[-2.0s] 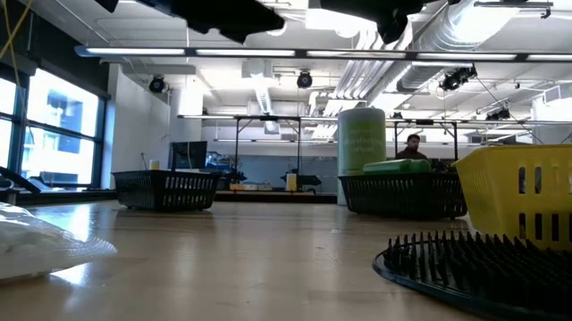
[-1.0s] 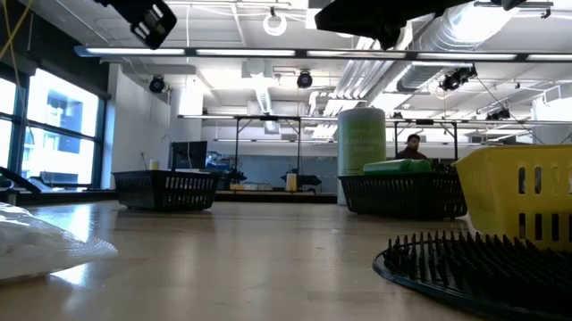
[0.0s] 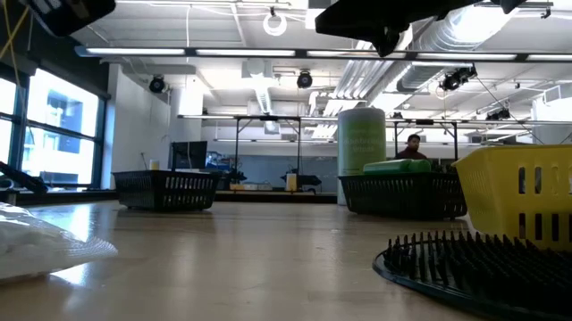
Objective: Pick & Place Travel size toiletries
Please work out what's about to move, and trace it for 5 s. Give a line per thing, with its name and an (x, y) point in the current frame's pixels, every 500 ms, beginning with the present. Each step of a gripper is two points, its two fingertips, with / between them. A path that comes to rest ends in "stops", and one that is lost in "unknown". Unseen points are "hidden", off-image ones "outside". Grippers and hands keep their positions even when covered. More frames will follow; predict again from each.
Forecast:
robot's right gripper: (315, 21)/(316, 25) (318, 24)/(317, 29) (319, 30)/(319, 34) (320, 32)/(320, 37) (320, 34)/(320, 39) (320, 34)/(320, 39) (325, 48)/(325, 52) stops

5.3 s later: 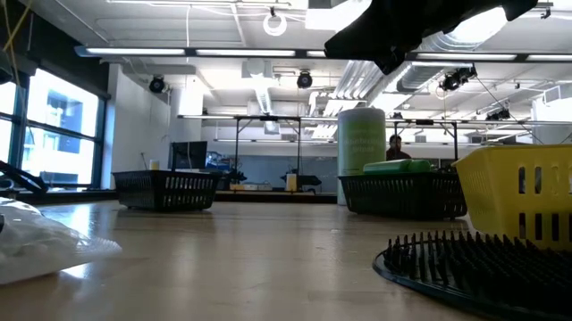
clear bag of cotton balls: (34, 242) (42, 202) (50, 162) (47, 112) (25, 45) (14, 11) (101, 25) (174, 44) (196, 69) (217, 94) (91, 45)
robot's right gripper: (325, 48)/(325, 52) (325, 48)/(325, 52) (326, 46)/(325, 50) (326, 46)/(325, 51) (326, 46)/(325, 51) (326, 46)/(325, 51) (326, 46)/(325, 50) (326, 46)/(325, 50) (326, 46)/(325, 50) (328, 46)/(327, 50) (347, 62)/(345, 66)

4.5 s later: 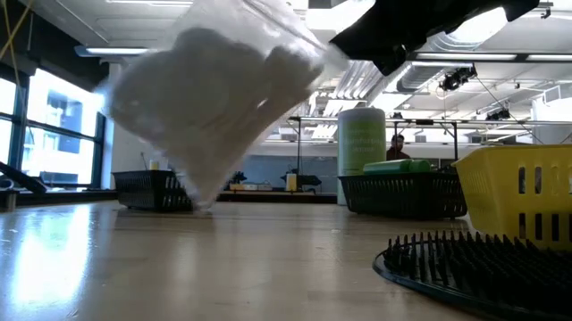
clear bag of cotton balls: (217, 94) (91, 45) (14, 20) hidden hidden hidden hidden hidden hidden hidden hidden
robot's right gripper: (328, 46)/(327, 50) (347, 62)/(345, 66) (341, 66)/(340, 69) (339, 68)/(338, 71) (336, 61)/(335, 65) (331, 53)/(331, 57) stops

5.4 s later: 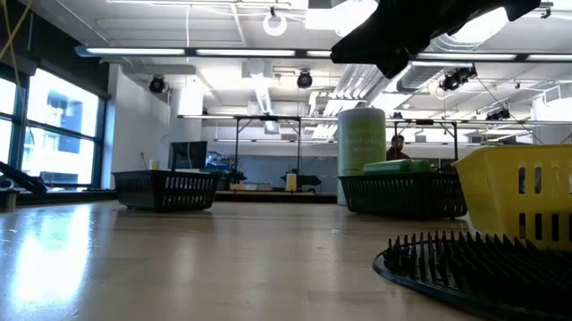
robot's left gripper: outside outside outside outside (247, 50)/(240, 46) (193, 16)/(183, 7) outside (150, 16)/(137, 6) (143, 34)/(130, 25) stops
robot's right gripper: (332, 52)/(331, 57) (332, 53)/(331, 57) (335, 50)/(333, 54) (334, 50)/(333, 55) (334, 52)/(332, 56) (321, 17)/(321, 24) outside (402, 51)/(402, 51) outside outside outside

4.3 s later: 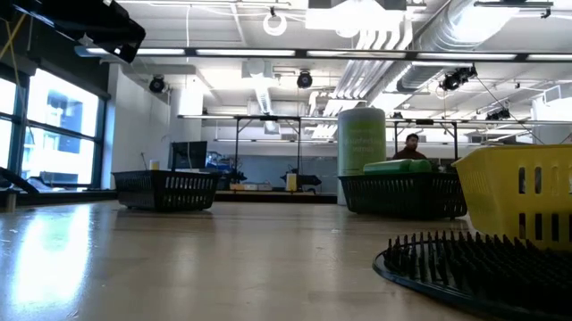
yellow plastic basket: (529, 196) (524, 196) (518, 195) (511, 195) (500, 195) stops
robot's left gripper: (143, 34)/(130, 25) (144, 35)/(131, 26) (143, 36)/(131, 27) (143, 36)/(131, 27) (143, 37)/(130, 28) (140, 42)/(128, 34) (140, 42)/(128, 34) (139, 44)/(126, 36) (139, 45)/(126, 37) (139, 45)/(126, 37) (135, 52)/(122, 44)
robot's right gripper: outside outside outside outside outside outside outside outside outside outside (566, 243)/outside

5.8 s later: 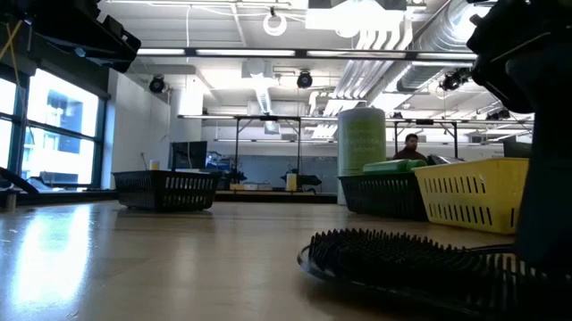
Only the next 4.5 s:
black hairbrush: (447, 272) (445, 260) (340, 62) (290, 65) (247, 32) (227, 4) (228, 1) hidden hidden (225, 4)
robot's left gripper: (133, 55)/(120, 47) (133, 55)/(120, 47) (134, 54)/(121, 46) (134, 54)/(122, 45) (149, 22)/(138, 10) (179, 2)/outside (208, 2)/outside (209, 7)/outside stops
robot's right gripper: (530, 268)/(533, 270) (526, 219)/(527, 219) (388, 29)/(388, 29) (302, 51)/(302, 51) (282, 17)/(282, 17) outside outside outside outside outside

